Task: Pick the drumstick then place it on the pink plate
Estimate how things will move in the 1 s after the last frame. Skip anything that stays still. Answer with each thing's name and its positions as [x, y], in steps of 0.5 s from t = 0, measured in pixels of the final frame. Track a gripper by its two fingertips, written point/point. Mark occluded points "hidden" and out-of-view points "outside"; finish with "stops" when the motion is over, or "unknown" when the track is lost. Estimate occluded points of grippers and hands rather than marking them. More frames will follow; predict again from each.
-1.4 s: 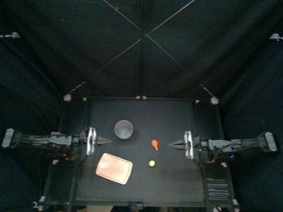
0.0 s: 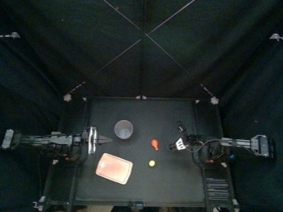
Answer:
right gripper: [169, 147]/[169, 146] [161, 147]/[162, 146] [154, 147]/[156, 145]

